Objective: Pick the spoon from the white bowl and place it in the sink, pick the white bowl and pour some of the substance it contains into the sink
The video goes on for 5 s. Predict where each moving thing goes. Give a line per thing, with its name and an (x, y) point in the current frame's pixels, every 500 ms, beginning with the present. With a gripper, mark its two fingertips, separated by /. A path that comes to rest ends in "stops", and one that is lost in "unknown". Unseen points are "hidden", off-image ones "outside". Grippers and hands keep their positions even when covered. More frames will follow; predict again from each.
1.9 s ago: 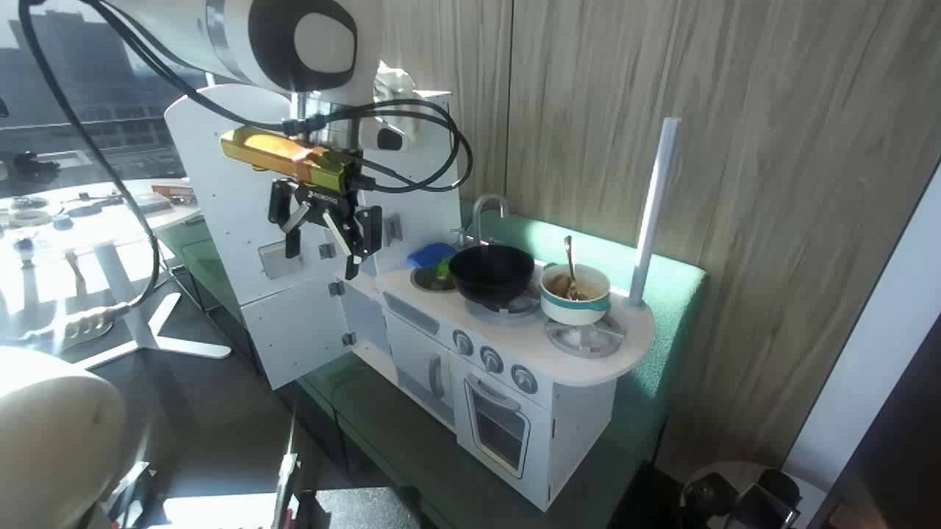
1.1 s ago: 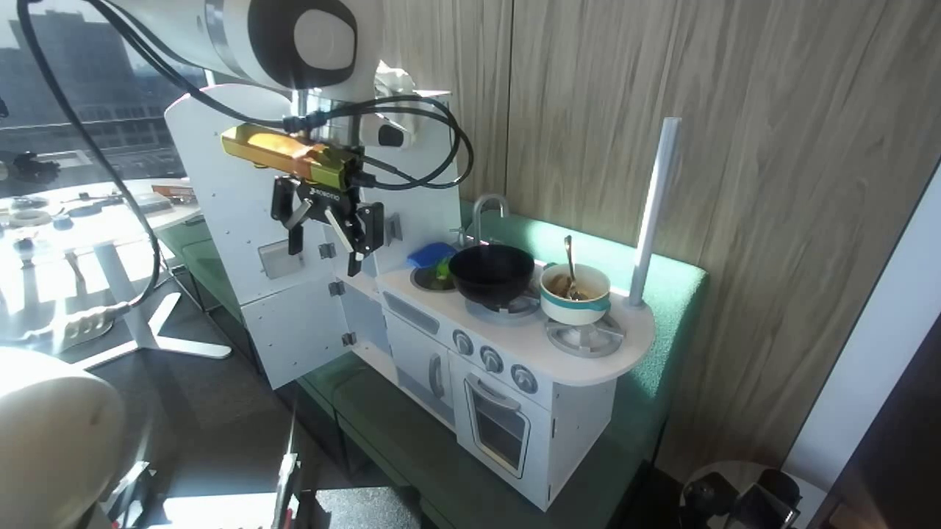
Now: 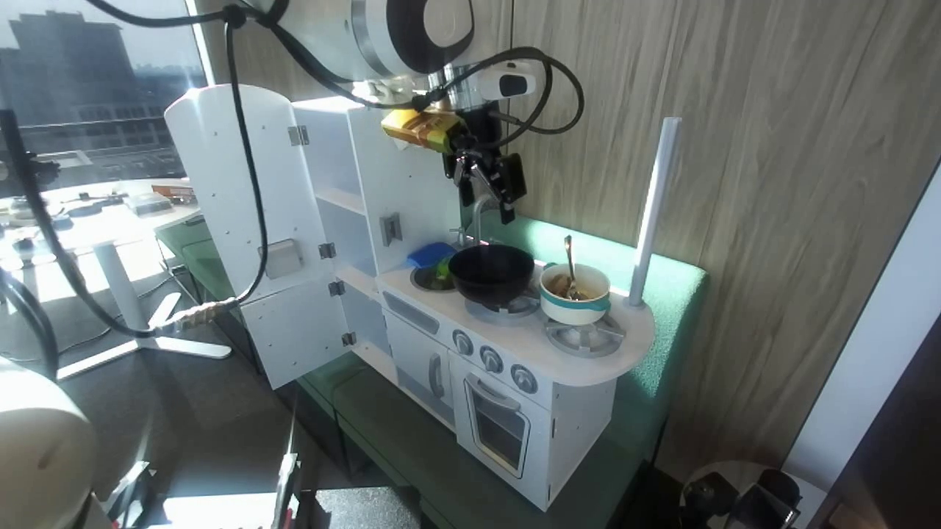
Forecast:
metal spoon: (570, 272) (570, 272) (570, 272) (570, 272) (570, 272) (570, 272) (570, 272) (570, 271) (551, 243) (524, 202) (493, 195)
gripper: (509, 221)/(471, 206) (562, 241)/(526, 229) (572, 249)/(537, 239) (585, 258)/(550, 250) (589, 255)/(553, 249) (595, 256)/(564, 252) (585, 255)/(576, 254) (579, 253)/(576, 253) (591, 225)/(588, 225) (551, 172)/(549, 173) (470, 148)/(468, 148)

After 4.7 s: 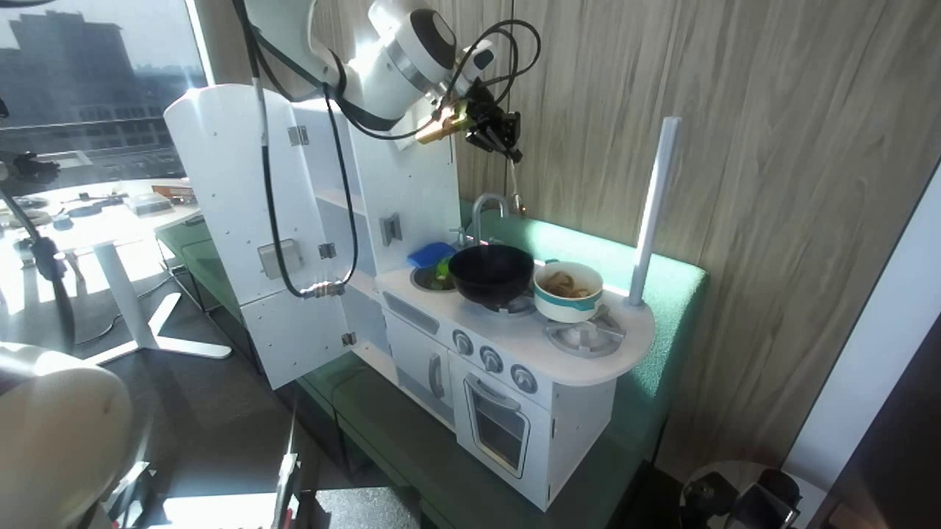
metal spoon: (515, 188) (482, 199) (453, 213) (454, 244) (451, 261) (452, 269) stops
gripper: (519, 159)/(517, 159) (463, 148)/(461, 148) (460, 186)/(458, 185) (458, 218)/(456, 218) (457, 237)/(453, 236) (456, 233)/(436, 227) (469, 202)/(440, 194) (492, 179)/(463, 167) (503, 206)/(487, 179) (508, 260)/(508, 227) (519, 325)/(524, 290)

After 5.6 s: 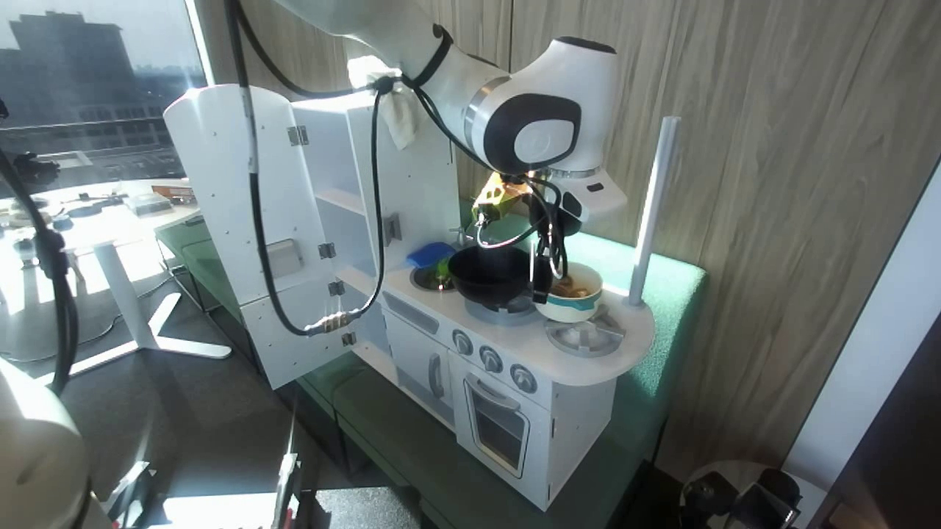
white bowl with teal band: (568, 291) (568, 291) (568, 291) (568, 291) (575, 288) (581, 286) (568, 272) (545, 253) (522, 233) (506, 223) (492, 216)
black bowl: (491, 275) (491, 275) (491, 275) (489, 278) (450, 326) (411, 373) hidden hidden hidden hidden hidden
gripper: (540, 302)/(548, 269) (545, 301)/(553, 271) (545, 314)/(554, 285) (546, 319)/(552, 299) (550, 312)/(551, 309) (568, 308)/(569, 306) (581, 295)/(581, 293) (567, 275)/(567, 273) (534, 238)/(533, 237) (509, 227)/(509, 227) (497, 214)/(496, 215)

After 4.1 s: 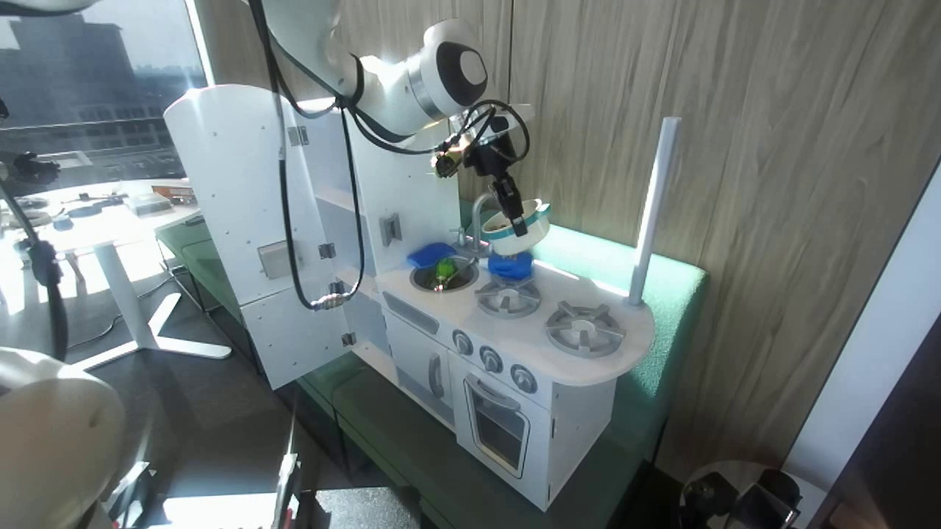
white bowl with teal band: (516, 228) (502, 221) (489, 214) (476, 207) (465, 202) (455, 193) (461, 178) (466, 189) (460, 177) (457, 166) (460, 161)
brown food pieces: hidden hidden hidden hidden hidden (450, 196) (454, 186) (458, 201) (454, 190) (448, 194) (439, 255)
gripper: (523, 234)/(523, 233) (506, 224)/(505, 224) (496, 210)/(494, 210) (487, 199)/(486, 200) (478, 195)/(477, 196) (466, 179)/(464, 180) (467, 156)/(465, 158) (475, 174)/(474, 175) (466, 161)/(465, 162) (456, 149)/(455, 151) (463, 157)/(462, 159)

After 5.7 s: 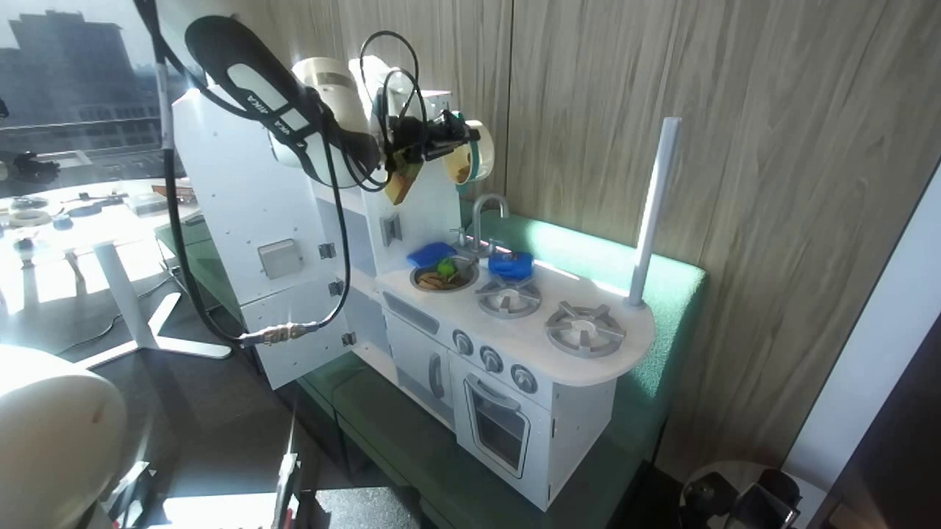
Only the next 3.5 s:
white bowl with teal band: (469, 153) (494, 154) (508, 207) (524, 253) (543, 275) (566, 290) (579, 301) (585, 304)
gripper: (475, 134)/(474, 135) (506, 136)/(504, 137) (540, 208)/(538, 207) (530, 264)/(529, 263) (554, 287)/(553, 286) (571, 303)/(571, 302) (582, 318)/(582, 317) (586, 320)/(585, 308)

